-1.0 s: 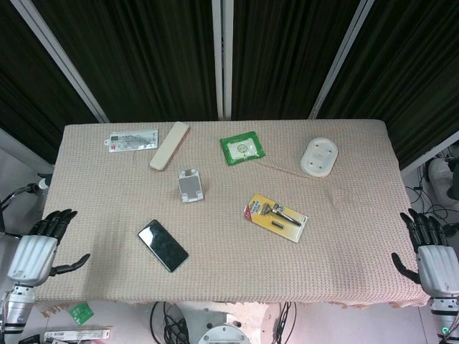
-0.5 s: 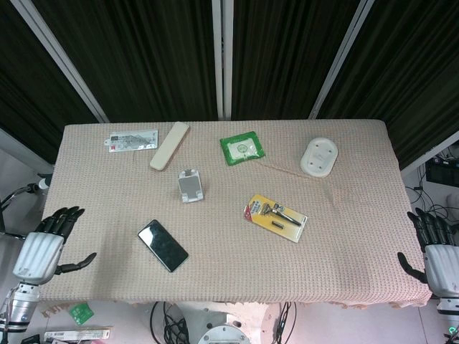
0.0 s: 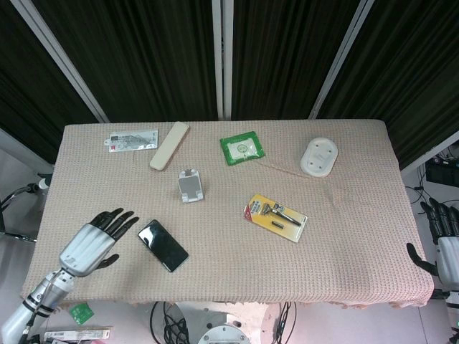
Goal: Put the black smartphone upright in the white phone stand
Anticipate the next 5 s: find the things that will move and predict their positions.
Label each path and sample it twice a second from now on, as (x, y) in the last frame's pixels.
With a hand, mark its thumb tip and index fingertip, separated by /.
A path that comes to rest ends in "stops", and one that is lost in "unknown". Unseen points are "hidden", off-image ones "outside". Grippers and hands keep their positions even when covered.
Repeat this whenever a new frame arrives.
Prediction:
black smartphone: (163, 246) (163, 246) (163, 246) (163, 246) (163, 246) (162, 246) (164, 244) (163, 233) (158, 209) (166, 174) (186, 176)
left robot hand: (118, 256)/(138, 218) (149, 254)/(180, 226) (143, 255)/(173, 226) (146, 253)/(175, 228) (150, 251)/(177, 229) (151, 251)/(174, 231) (152, 250)/(173, 230) (150, 241)/(171, 220) (145, 215)/(165, 195) (149, 171)/(169, 152) (171, 173)/(196, 158)
right robot hand: (409, 244)/(421, 203) (413, 252)/(426, 211) (413, 254)/(427, 213) (411, 254)/(424, 214) (410, 255)/(420, 214) (410, 255)/(420, 214) (408, 254)/(417, 214) (408, 255)/(417, 214) (411, 255)/(420, 214) (413, 256)/(424, 215) (415, 256)/(426, 216)

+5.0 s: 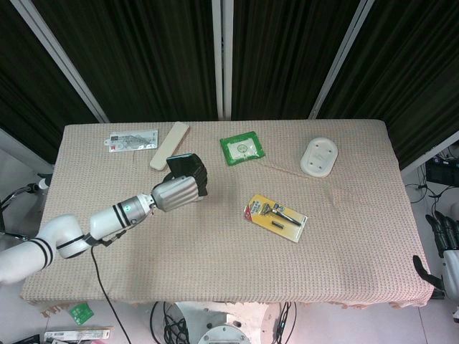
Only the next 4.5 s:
left robot hand: (171, 173)/(196, 158) (179, 171)/(203, 157) (179, 172)/(203, 159) (179, 173)/(203, 161) (176, 174)/(200, 162) (173, 176)/(197, 162) (173, 178)/(197, 161) (169, 175)/(191, 157) (147, 179)/(148, 155) (97, 236)/(73, 189)
right robot hand: (415, 256)/(426, 216) (418, 256)/(430, 215) (419, 256)/(432, 215) (419, 256)/(431, 215) (419, 256)/(431, 216) (419, 256)/(431, 215) (421, 256)/(434, 216) (423, 256)/(436, 216) (424, 258)/(437, 217) (419, 266)/(428, 224)

